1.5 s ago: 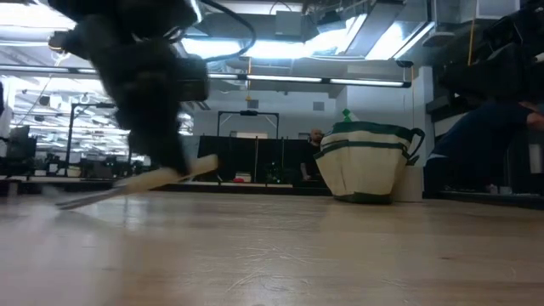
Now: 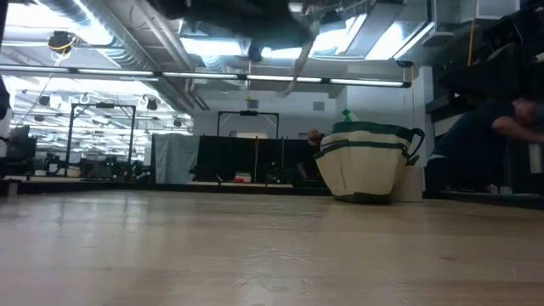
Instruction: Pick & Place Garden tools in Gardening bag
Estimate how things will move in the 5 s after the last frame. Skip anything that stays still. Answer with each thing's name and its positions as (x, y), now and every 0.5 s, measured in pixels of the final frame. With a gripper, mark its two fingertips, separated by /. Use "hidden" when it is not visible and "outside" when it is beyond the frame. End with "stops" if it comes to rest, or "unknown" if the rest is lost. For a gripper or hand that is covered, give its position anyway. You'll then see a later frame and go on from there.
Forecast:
wooden-handled garden tool: (303, 53) (332, 68) (360, 83) (375, 101) (367, 125) (360, 148) stops
beige and green gardening bag: (365, 161) (365, 161) (365, 161) (360, 161) (350, 161) (339, 161) stops
robot's left gripper: (312, 43)/(314, 40) (363, 21)/(367, 18) (385, 59)/(389, 57) (379, 85)/(382, 83) (382, 103)/(386, 101) (374, 120)/(379, 117) (364, 109)/(373, 103) (343, 81)/(349, 74) (330, 90)/(332, 88) (346, 64)/(346, 64) (343, 40)/(343, 40)

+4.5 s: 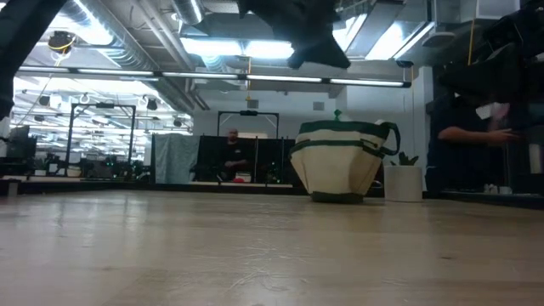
robot's left gripper: (346, 64)/(346, 64) (343, 40)/(343, 40) (317, 50)/(317, 50) (256, 47)/(256, 47) (197, 64)/(197, 64) (165, 67)/(165, 67) (154, 75)/(154, 75) (149, 70)/(149, 70) (146, 89)/(146, 89) stops

